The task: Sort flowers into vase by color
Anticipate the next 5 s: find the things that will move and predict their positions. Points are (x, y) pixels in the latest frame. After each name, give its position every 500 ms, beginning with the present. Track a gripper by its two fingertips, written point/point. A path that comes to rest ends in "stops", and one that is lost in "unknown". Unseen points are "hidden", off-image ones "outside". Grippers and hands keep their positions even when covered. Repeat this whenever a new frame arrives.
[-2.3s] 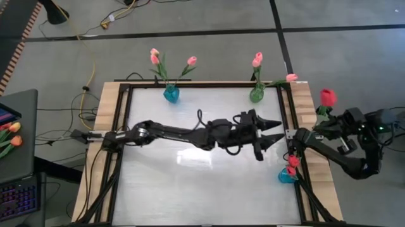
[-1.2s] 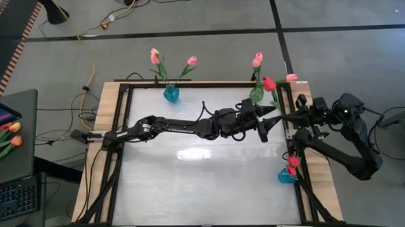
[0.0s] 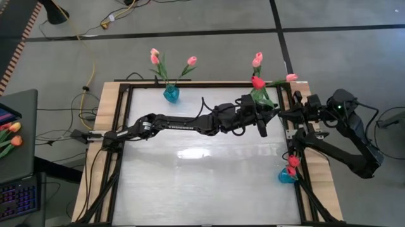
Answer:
red tulip: (263, 95) (261, 93) (262, 93) (262, 89) (259, 85) (258, 83) (260, 91) (264, 104) (265, 106) (266, 105) (269, 108)
robot's left gripper: (278, 104)/(280, 108) (279, 107)/(280, 107) (277, 109)/(277, 109) (271, 101)/(271, 101) (267, 94)/(267, 94) (266, 95)/(266, 95) (271, 111)/(271, 111) (275, 122)/(275, 122) stops
robot's right gripper: (277, 114)/(277, 114) (277, 114)/(277, 113) (278, 128)/(274, 121) (282, 125)/(278, 117) (293, 137)/(286, 128) (314, 157)/(302, 149) (293, 144)/(286, 134) (277, 139)/(272, 129) (270, 136)/(267, 127) (269, 133)/(268, 130) (268, 131)/(268, 130)

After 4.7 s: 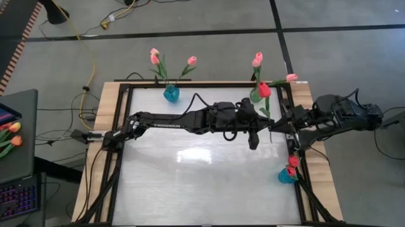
red tulip: (266, 105) (271, 110) (302, 104) (318, 112) (335, 118) (332, 122) (313, 129) (293, 136) (288, 135) (284, 134) (281, 131)
robot's left gripper: (274, 121)/(274, 121) (273, 120)/(275, 124) (262, 114)/(265, 124) (256, 116)/(260, 125) (255, 115)/(259, 124) (255, 111)/(259, 119) (254, 111)/(258, 120) (253, 110)/(257, 119) (254, 110)/(258, 119) (256, 115)/(260, 123) (255, 113)/(259, 122)
robot's right gripper: (268, 132)/(267, 130) (269, 130)/(269, 130) (284, 133)/(283, 133) (298, 136)/(298, 136) (312, 138)/(311, 138) (321, 151)/(320, 151) (309, 158)/(309, 158) (294, 154)/(294, 154) (290, 154)/(290, 154) stops

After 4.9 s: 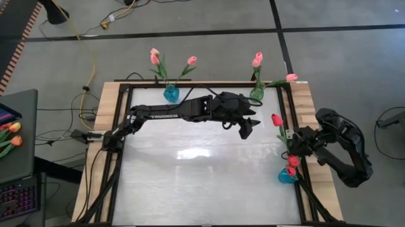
red tulip: (282, 131) (281, 131) (282, 125) (283, 119) (282, 118) (280, 120) (279, 121) (278, 120) (278, 120) (278, 123) (278, 128)
robot's left gripper: (256, 114)/(260, 122) (264, 118)/(266, 126) (275, 127)/(278, 135) (277, 120)/(281, 128) (279, 132)/(283, 139) (277, 127)/(282, 134) (278, 121)/(282, 128) (279, 122)/(282, 126) (281, 124)/(281, 125) (282, 130)/(282, 130) (281, 133)/(281, 133)
robot's right gripper: (288, 155)/(288, 155) (287, 154)/(287, 154) (284, 147)/(284, 146) (282, 141)/(282, 141) (282, 141)/(282, 141) (282, 145)/(282, 144) (283, 147)/(283, 147) (283, 146)/(282, 146) (284, 148)/(283, 146) (287, 148)/(285, 141) (288, 136)/(288, 129)

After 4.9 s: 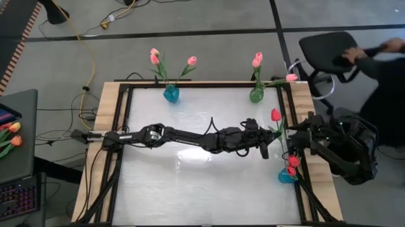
red tulip: (278, 127) (276, 132) (276, 133) (278, 139) (280, 147) (279, 151) (277, 153) (276, 153) (275, 152) stops
robot's left gripper: (281, 133)/(281, 133) (280, 136)/(280, 136) (280, 136)/(280, 136) (282, 144)/(282, 144) (283, 150)/(283, 150) (284, 152)/(284, 155) (283, 154)/(282, 159) (280, 155)/(279, 160) (276, 151)/(275, 156) (277, 150)/(276, 156) (278, 146)/(277, 152)
robot's right gripper: (288, 137)/(288, 129) (288, 136)/(288, 128) (288, 136)/(288, 128) (288, 136)/(288, 128) (288, 136)/(287, 128) (288, 136)/(287, 128) (288, 136)/(287, 128) (289, 138)/(288, 130) (289, 137)/(288, 129) (288, 148)/(284, 141) (290, 154)/(285, 147)

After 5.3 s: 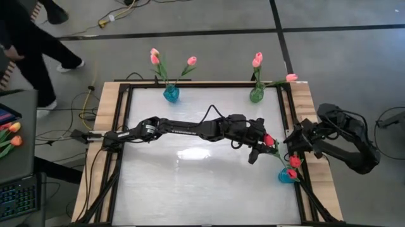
red tulip: (274, 149) (274, 149) (273, 148) (273, 148) (273, 148) (274, 148) (276, 150) (279, 152) stops
robot's left gripper: (279, 145)/(278, 151) (279, 145)/(278, 150) (278, 143)/(278, 148) (279, 142)/(278, 147) (279, 141)/(278, 147) (277, 145)/(277, 151) (275, 142)/(275, 147) (272, 137)/(273, 142) stops
robot's right gripper: (288, 151)/(283, 144) (286, 154)/(279, 147) (279, 151)/(273, 144) (281, 156)/(274, 150) (278, 155)/(274, 152) (276, 153)/(276, 153) (279, 156)/(279, 155) (286, 163)/(285, 162) (288, 164)/(280, 159) (289, 163)/(279, 157) (286, 151)/(279, 142)

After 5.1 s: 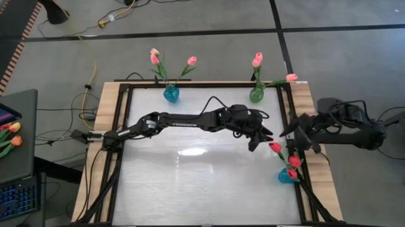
robot's left gripper: (273, 134)/(273, 139) (261, 107)/(263, 112) (252, 112)/(253, 115) (234, 110)/(234, 110) (208, 112)/(208, 112) (190, 121)/(190, 121) (178, 122)/(178, 122) (173, 124)/(173, 124) (170, 126)/(170, 126) (167, 129)/(167, 129) (159, 127)/(159, 127)
robot's right gripper: (285, 148)/(279, 138) (286, 121)/(286, 112) (276, 113)/(276, 113) (264, 117)/(264, 117) (261, 118)/(261, 118) (254, 123)/(254, 123) (251, 127)/(251, 127) (252, 129)/(252, 129) (251, 132)/(251, 132) (253, 130)/(253, 130) (255, 128)/(255, 128)

